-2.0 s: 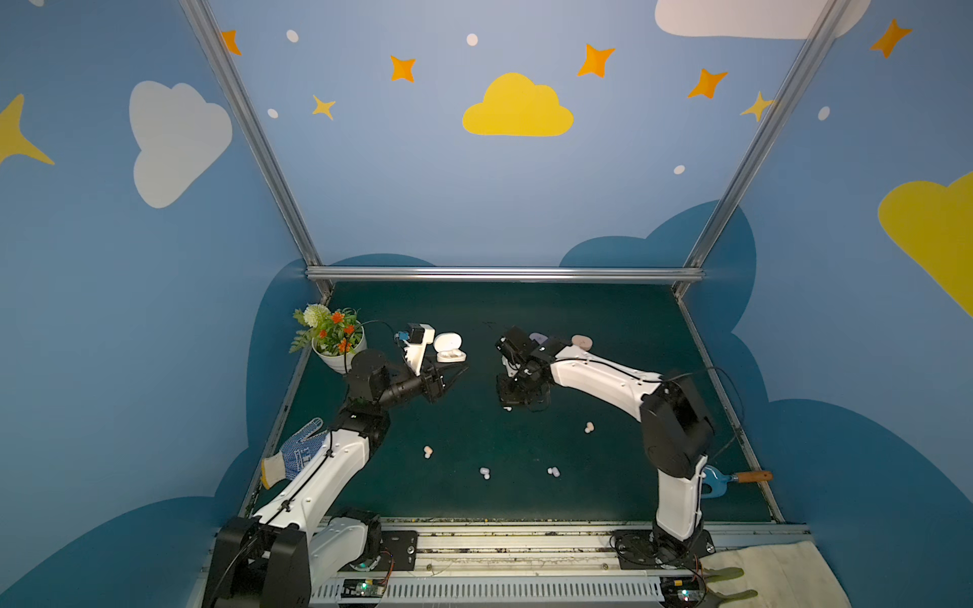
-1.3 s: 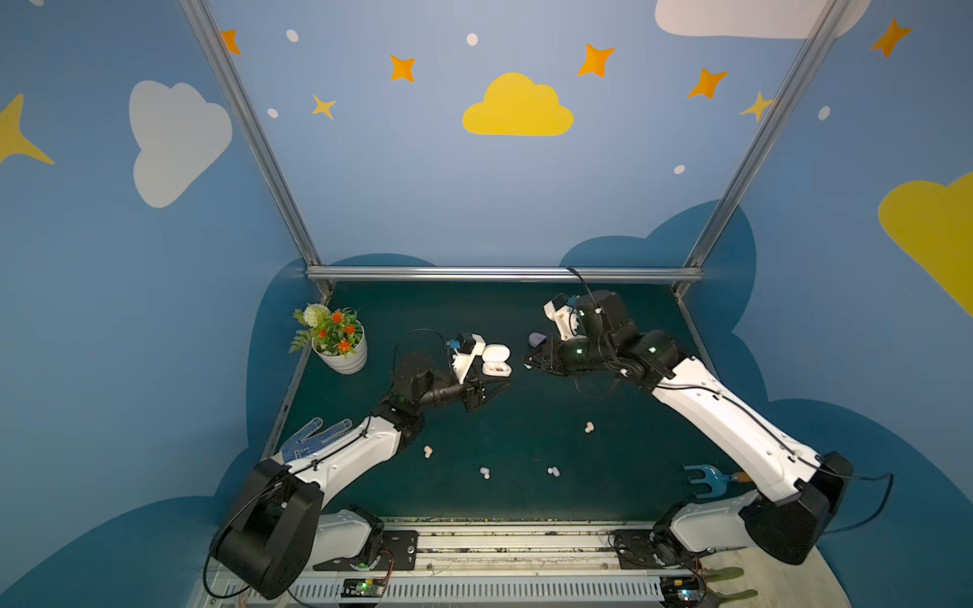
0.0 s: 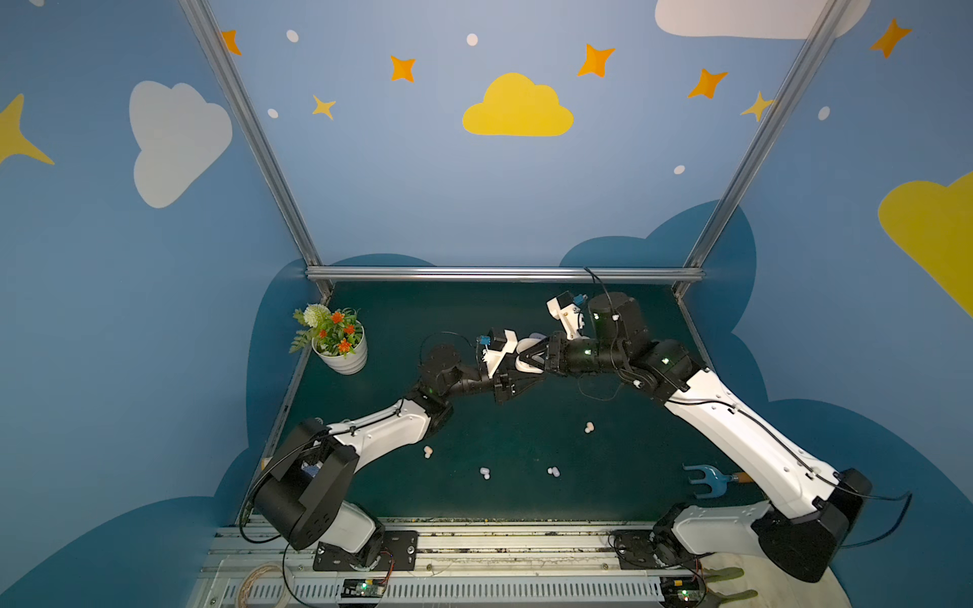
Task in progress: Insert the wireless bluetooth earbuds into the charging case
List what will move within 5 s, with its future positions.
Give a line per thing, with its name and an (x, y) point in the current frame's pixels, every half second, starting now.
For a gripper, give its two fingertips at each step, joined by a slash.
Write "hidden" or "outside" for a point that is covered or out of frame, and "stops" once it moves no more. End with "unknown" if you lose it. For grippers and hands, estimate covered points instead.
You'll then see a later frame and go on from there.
white charging case: (531, 356) (531, 356) (531, 357) (531, 357) (532, 358) (534, 362) (534, 369) (536, 376) (537, 382) stops
left gripper: (543, 377)/(534, 366) (543, 377)/(534, 366) (543, 378)/(534, 367) (543, 378)/(534, 368) (545, 380)/(535, 370) (546, 382)/(537, 371) (546, 384)/(537, 373) (547, 390)/(539, 379) (548, 396)/(540, 384) (549, 401)/(540, 387) (548, 405)/(538, 384)
right gripper: (517, 359)/(521, 353) (517, 359)/(521, 353) (518, 358)/(523, 352) (528, 355)/(531, 349) (533, 342)/(536, 336) (528, 344)/(531, 338) (525, 362)/(530, 355) (530, 371)/(535, 363) (535, 381)/(540, 370) (539, 387)/(544, 375) (540, 388)/(546, 376)

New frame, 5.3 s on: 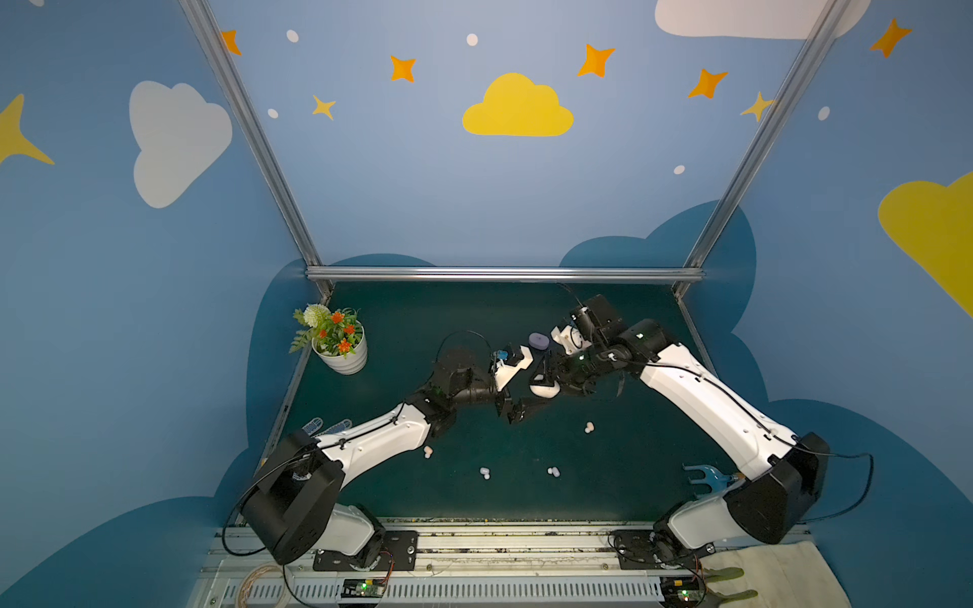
white charging case: (544, 388) (622, 395) (653, 404) (674, 413) (679, 416) (680, 416) (680, 416) hidden hidden (680, 416) (680, 416)
left gripper: (547, 407)/(537, 383) (518, 391)/(519, 379) (504, 388)/(509, 377) (495, 388)/(500, 374) (492, 387)/(498, 373) (492, 388)/(498, 374) (494, 390)/(500, 375) (490, 389)/(497, 375) stops
right gripper: (541, 389)/(547, 377) (620, 398)/(620, 385) (652, 407)/(649, 393) (672, 416)/(667, 401) (684, 415)/(667, 396) (662, 384)/(643, 368) (616, 351)/(601, 338) (600, 341)/(584, 330) (596, 342)/(576, 332) (592, 345)/(569, 335) (590, 345)/(568, 337)

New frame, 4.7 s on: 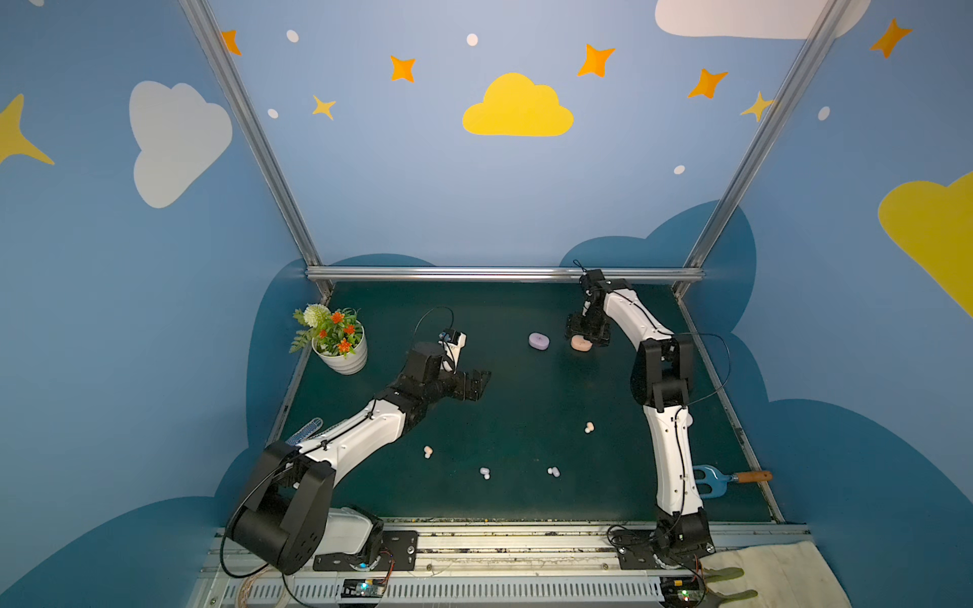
pink charging case: (581, 344) (581, 344) (582, 345) (583, 359) (570, 392) (558, 410) stops
left gripper: (486, 385)/(493, 371) (486, 385)/(493, 371) (489, 386)/(494, 373) (506, 396)/(509, 384) (541, 424)/(538, 403) (558, 436)/(552, 412) (560, 435)/(554, 413) (561, 433)/(555, 413) (561, 430)/(555, 413) stops
right gripper: (591, 345)/(567, 336) (590, 345)/(570, 338) (589, 347)/(574, 340) (587, 362)/(575, 352) (571, 395)/(564, 384) (558, 413)/(555, 401) stops

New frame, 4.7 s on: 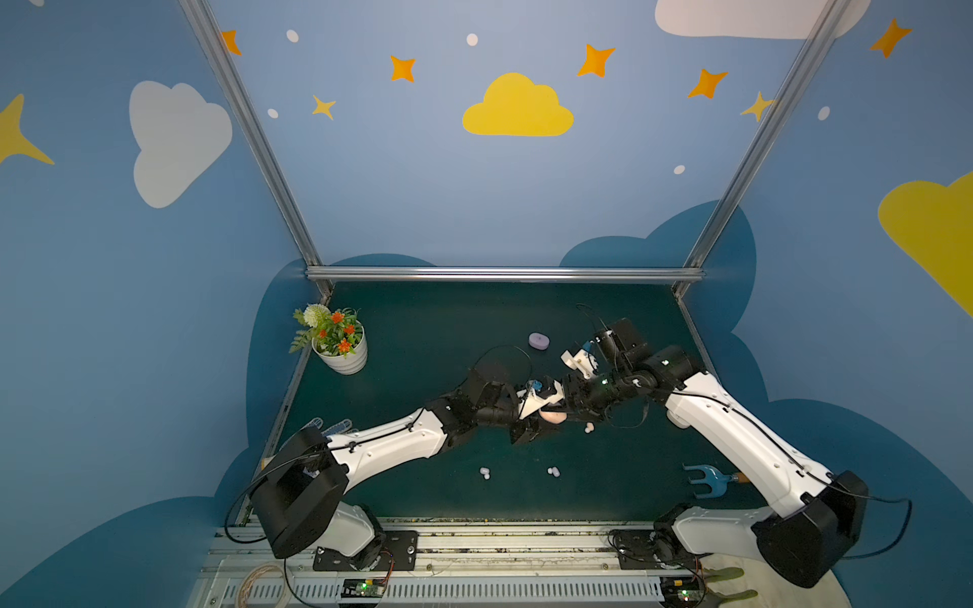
pink charging case: (553, 415) (553, 415) (553, 415) (549, 414) (547, 415) (547, 416) (546, 413) (544, 411) (543, 407) (537, 402) (532, 399)
left gripper: (561, 426)/(555, 413) (561, 425)/(555, 413) (561, 425)/(554, 414) (558, 427)/(552, 415) (557, 430)/(550, 418) (557, 432)/(550, 419) (556, 430)/(549, 416) (554, 430)/(547, 416) (553, 429)/(545, 416) (546, 425)/(539, 413) (543, 421)/(535, 409)
right gripper: (553, 416)/(553, 404) (556, 419)/(554, 403) (561, 421)/(557, 401) (574, 418)/(570, 397) (579, 423)/(575, 401) (569, 433)/(565, 413) (556, 432)/(552, 420) (569, 419)/(566, 406) (571, 415)/(567, 403) (572, 418)/(567, 408) (576, 426)/(570, 418)

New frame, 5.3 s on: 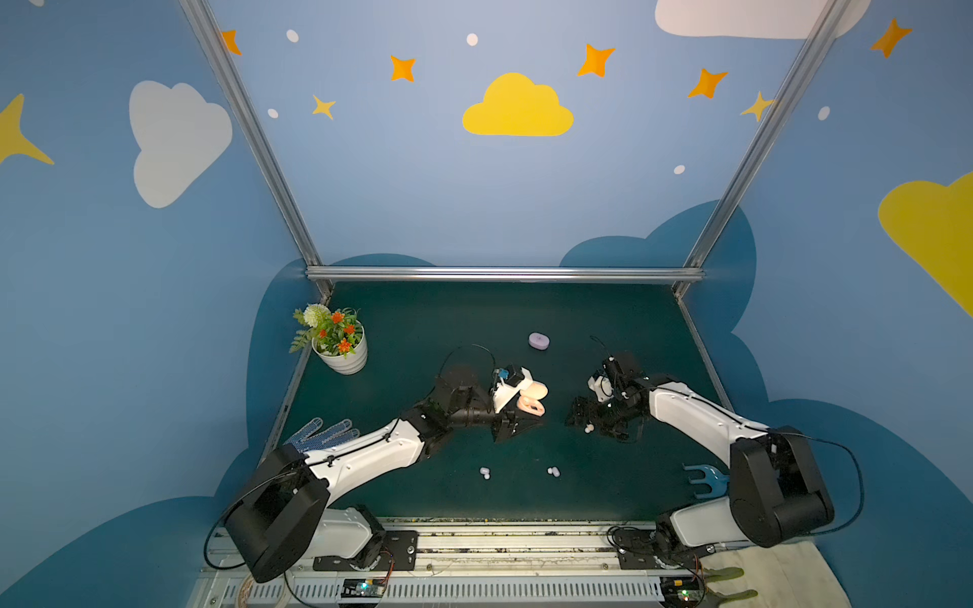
pink charging case: (532, 398) (532, 397) (531, 396) (531, 395) (530, 395) (529, 395) (529, 395) (529, 395) (533, 392) (545, 383) (555, 376)
pink earbud: (590, 427) (590, 427) (582, 427) (578, 426) (578, 426) (578, 427) (578, 428) (579, 429) (578, 413) (579, 385) (574, 380)
left gripper: (543, 420)/(535, 407) (543, 418)/(535, 406) (542, 417)/(534, 405) (541, 416)/(534, 404) (541, 417)/(533, 405) (540, 418)/(532, 406) (540, 418)/(532, 406) (540, 417)/(532, 405) (543, 413)/(535, 401) (554, 405)/(546, 393) (565, 400)/(555, 388)
right gripper: (576, 429)/(567, 420) (576, 426)/(562, 418) (573, 424)/(557, 414) (574, 422)/(556, 412) (582, 426)/(565, 420) (584, 427)/(569, 423) (583, 427)/(573, 425) (583, 427)/(574, 426) (580, 412)/(574, 409) (578, 385)/(577, 379) (573, 378)/(573, 372)

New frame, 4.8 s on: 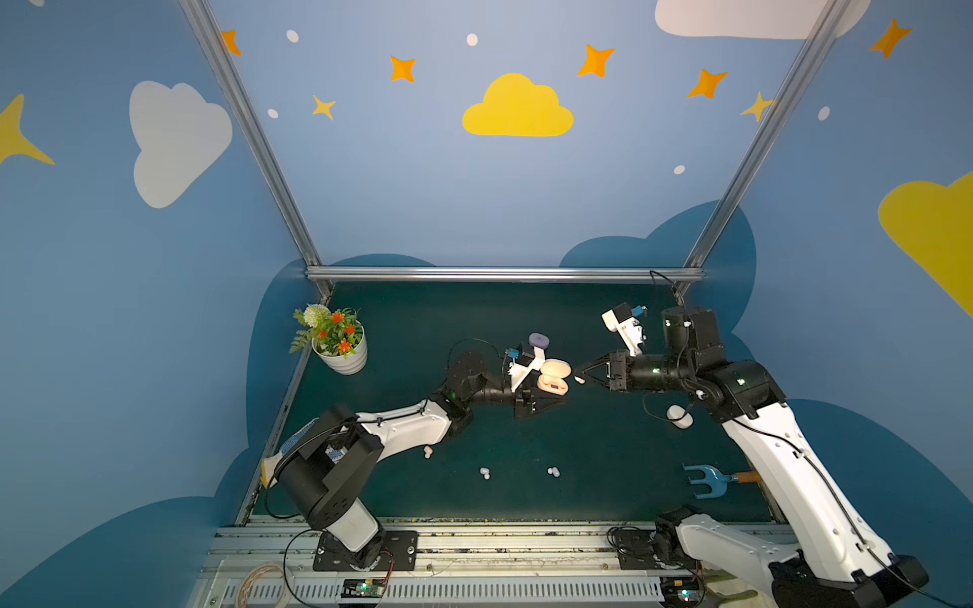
pink charging case: (555, 377) (556, 376) (556, 375) (555, 374) (555, 373) (530, 362) (488, 344) (446, 324) (421, 313) (411, 307) (412, 308)
pink earbud: (579, 380) (567, 380) (563, 382) (561, 383) (561, 384) (537, 373) (496, 353) (455, 333) (429, 320) (420, 313) (421, 314)
left gripper: (564, 400)/(555, 388) (565, 400)/(556, 388) (566, 400)/(556, 388) (564, 399)/(555, 386) (564, 397)/(555, 385) (541, 384)/(532, 373) (503, 363)/(493, 354) (464, 341)/(452, 333) (438, 328)/(426, 322) (429, 321)/(417, 315) (430, 322)/(418, 315)
right gripper: (578, 378)/(578, 372) (566, 377)/(567, 371) (560, 379)/(562, 373) (558, 379)/(560, 373) (558, 376)/(559, 369) (549, 394)/(549, 387) (527, 428)/(523, 420) (472, 455)/(463, 449) (432, 459)/(420, 450) (428, 459)/(413, 450) (440, 451)/(426, 441)

